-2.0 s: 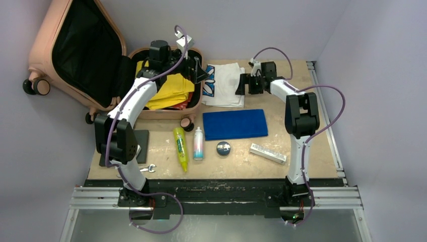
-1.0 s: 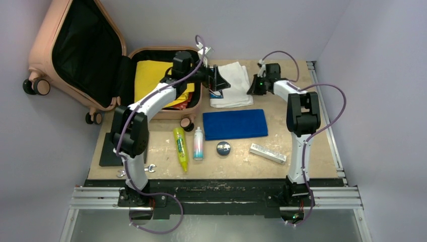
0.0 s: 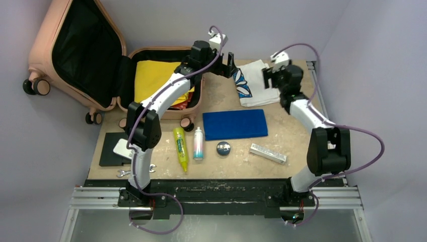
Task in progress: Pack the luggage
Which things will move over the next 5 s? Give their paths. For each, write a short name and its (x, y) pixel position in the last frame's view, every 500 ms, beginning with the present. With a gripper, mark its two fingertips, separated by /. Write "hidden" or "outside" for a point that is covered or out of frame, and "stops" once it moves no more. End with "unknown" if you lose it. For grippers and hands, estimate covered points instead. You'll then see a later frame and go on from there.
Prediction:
robot's left gripper: (222, 63)/(237, 69) (225, 74)/(239, 74) (229, 85)/(241, 82) (232, 89)/(243, 85) (234, 87)/(245, 83) (232, 87)/(243, 83) (232, 87)/(243, 83) (233, 86)/(242, 80) (231, 81)/(239, 75) (233, 83)/(241, 78) (234, 84)/(242, 79)
robot's right gripper: (265, 76)/(280, 71) (242, 92)/(254, 82) (239, 101)/(249, 91) (240, 102)/(250, 92) (240, 102)/(249, 92) (240, 103)/(249, 92) (240, 102)/(249, 92) (241, 101)/(247, 94) (239, 99)/(247, 90) stops

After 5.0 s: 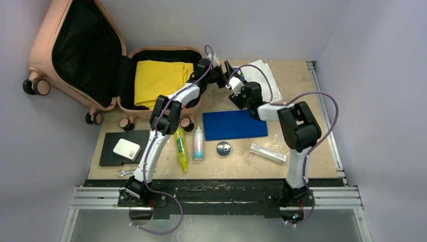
white cloth with blue pattern: (258, 84) (258, 84) (257, 84) (257, 84) (257, 85) (257, 85) (257, 87) (256, 89) (256, 91) (246, 90) (219, 86)
robot's left gripper: (234, 84)/(242, 79) (234, 84)/(243, 79) (234, 85)/(243, 80) (236, 86)/(245, 81) (237, 86)/(246, 82) (238, 89)/(247, 85) (240, 88)/(246, 86) (242, 88)/(242, 88) (243, 91)/(244, 91) (238, 82)/(239, 82) (210, 79)/(211, 79)
robot's right gripper: (238, 100)/(246, 91) (242, 97)/(243, 97) (244, 92)/(244, 92) (243, 94)/(243, 94) (243, 94)/(243, 94) (244, 94)/(244, 94) (242, 94)/(242, 94) (240, 98)/(252, 85) (258, 98)/(274, 86) (260, 101)/(275, 89) (262, 98)/(278, 87)

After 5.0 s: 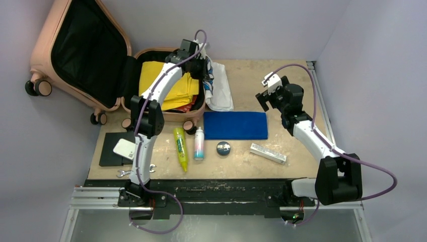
white cloth with blue pattern: (217, 86) (203, 82) (189, 79) (182, 77) (177, 76) (174, 77) stops
robot's left gripper: (209, 80)/(210, 80) (202, 81)/(202, 81) (176, 77)/(177, 77) (166, 76)/(167, 76) (160, 74)/(160, 75) (147, 71)/(159, 75) (139, 71)/(155, 75) (146, 91)/(149, 92) (141, 85)/(149, 87) (147, 52)/(152, 52) (151, 63)/(155, 63)
robot's right gripper: (262, 98)/(279, 86) (262, 99)/(278, 88) (261, 101)/(277, 90) (261, 101)/(277, 90) (260, 102)/(277, 90) (260, 102)/(276, 90) (260, 102)/(276, 90) (260, 102)/(276, 91) (259, 103)/(275, 91) (258, 104)/(273, 92) (257, 106)/(272, 94)

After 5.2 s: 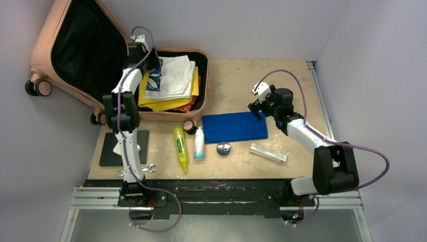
folded blue towel: (235, 127) (235, 127) (237, 126) (258, 114) (272, 107) stops
robot's left gripper: (149, 64)/(160, 62) (146, 46)/(163, 45) (184, 58)/(201, 65) (213, 73)/(227, 84) (220, 76)/(235, 83) (223, 85)/(238, 88) (226, 96)/(240, 96) (231, 106)/(244, 106) (235, 113)/(248, 111) (238, 112)/(250, 110) (241, 111)/(253, 108)
robot's right gripper: (254, 110)/(267, 98) (256, 117)/(270, 106) (262, 121)/(276, 111) (283, 105)/(299, 97) (298, 100)/(315, 93) (273, 102)/(287, 87) (255, 123)/(259, 106) (252, 127)/(254, 111) (251, 128)/(252, 112) (250, 120)/(250, 114) (249, 118)/(249, 118)

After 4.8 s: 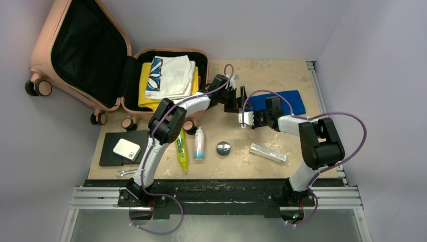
folded blue towel: (274, 106) (272, 107) (271, 107) (271, 107) (270, 107) (270, 107) (270, 107) (267, 107) (257, 105) (235, 96) (222, 91)
robot's left gripper: (240, 112)/(252, 109) (243, 111)/(255, 108) (243, 111)/(255, 109) (241, 113)/(254, 110) (241, 115)/(253, 110) (246, 117)/(258, 111) (248, 117)/(256, 114) (248, 119)/(249, 119) (234, 104)/(235, 104) (215, 89)/(215, 90) (205, 83)/(206, 83)
robot's right gripper: (249, 118)/(249, 118) (247, 115)/(247, 115) (248, 112)/(248, 112) (250, 112)/(250, 112) (250, 112)/(250, 112) (248, 114)/(248, 114) (248, 116)/(248, 116) (250, 124)/(250, 110) (256, 111)/(262, 95) (258, 112)/(266, 97) (258, 110)/(267, 96)

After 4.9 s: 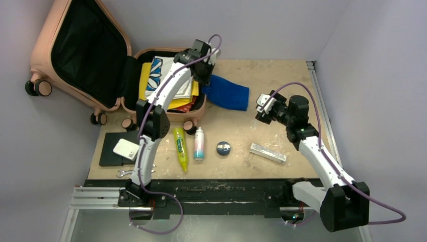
folded blue towel: (225, 92) (203, 83) (188, 76) (180, 75) (174, 76) (172, 77) stops
robot's left gripper: (208, 84)/(209, 84) (183, 74)/(184, 74) (164, 70)/(165, 70) (155, 67)/(156, 68) (148, 70)/(149, 70) (146, 78)/(147, 78) (131, 73)/(147, 74) (135, 69)/(152, 70) (139, 85)/(157, 92) (142, 98)/(159, 109) (144, 110)/(161, 120)
robot's right gripper: (258, 110)/(267, 95) (257, 112)/(266, 97) (257, 112)/(265, 97) (256, 112)/(265, 98) (256, 112)/(265, 98) (256, 112)/(265, 98) (256, 112)/(265, 98) (255, 113)/(264, 98) (252, 118)/(260, 100) (253, 119)/(261, 101) (259, 123)/(267, 105)

